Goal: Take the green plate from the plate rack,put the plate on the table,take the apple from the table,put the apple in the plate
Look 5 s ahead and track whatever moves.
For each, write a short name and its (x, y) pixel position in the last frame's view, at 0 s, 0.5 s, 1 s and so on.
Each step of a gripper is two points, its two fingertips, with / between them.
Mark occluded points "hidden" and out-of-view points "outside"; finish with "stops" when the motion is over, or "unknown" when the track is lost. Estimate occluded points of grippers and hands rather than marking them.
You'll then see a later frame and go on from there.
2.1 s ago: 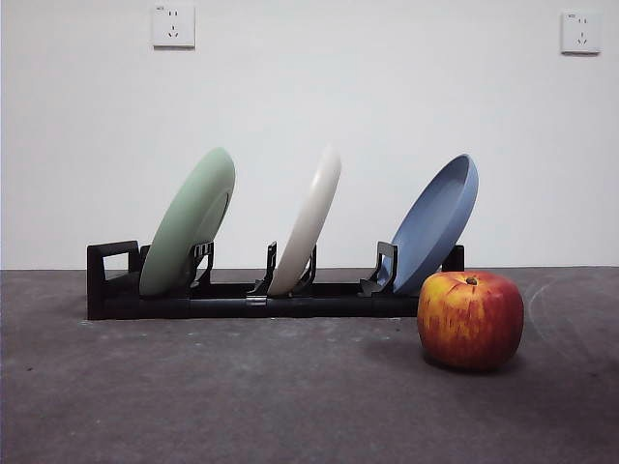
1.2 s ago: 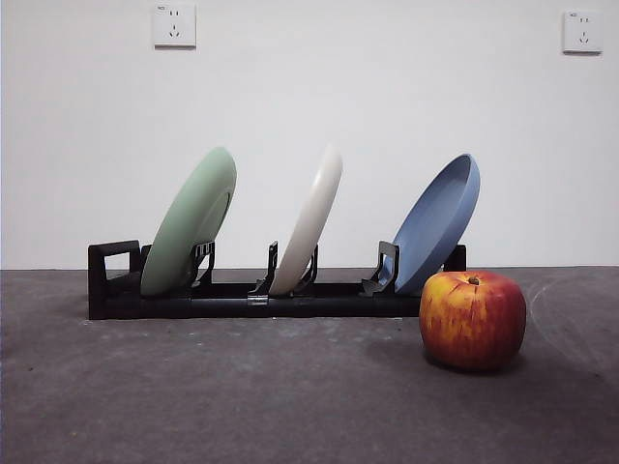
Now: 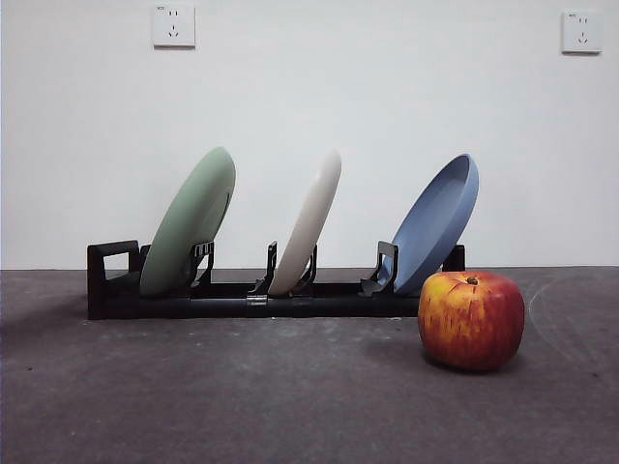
green plate: (188, 221) (188, 221) (188, 221) (188, 221) (188, 221) (195, 210) (197, 123) (176, 12) hidden (128, 304) (145, 347)
left gripper: outside outside outside (180, 120)/(240, 100) (187, 168)/(245, 154) (223, 151)/(237, 152) (239, 133)/(251, 136) outside outside (208, 272)/(220, 276) (226, 362)/(242, 372)

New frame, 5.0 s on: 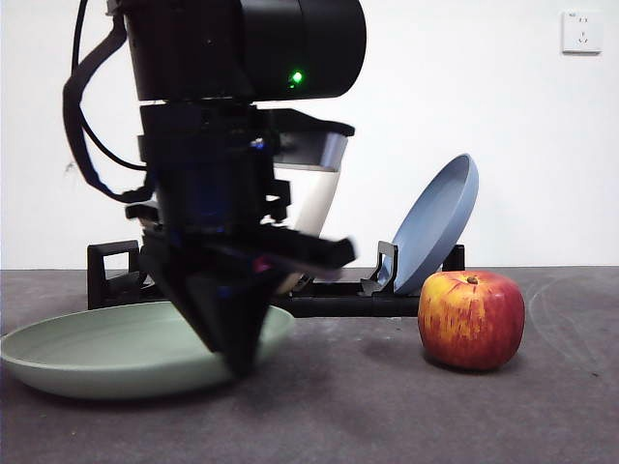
red and yellow apple: (470, 320) (470, 320) (470, 320) (470, 320) (470, 320) (475, 320) (489, 288) (284, 63) (165, 152) (164, 253) (170, 308)
left gripper: (226, 365)/(243, 376) (232, 125)/(267, 116) outside outside outside outside outside outside outside outside outside
right gripper: outside outside outside (457, 91)/(571, 127) (434, 175)/(544, 195) (406, 310)/(507, 302) (446, 289)/(527, 276) (244, 38)/(325, 81) (119, 136)/(207, 166) (118, 249)/(206, 252) (122, 308)/(217, 297)

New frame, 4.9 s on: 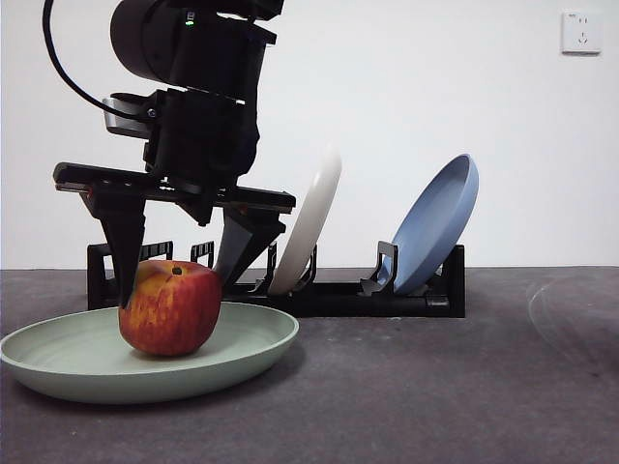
right gripper: (124, 307)/(214, 297) (113, 310)/(236, 301) (111, 187)/(238, 204) outside outside outside outside outside outside outside outside

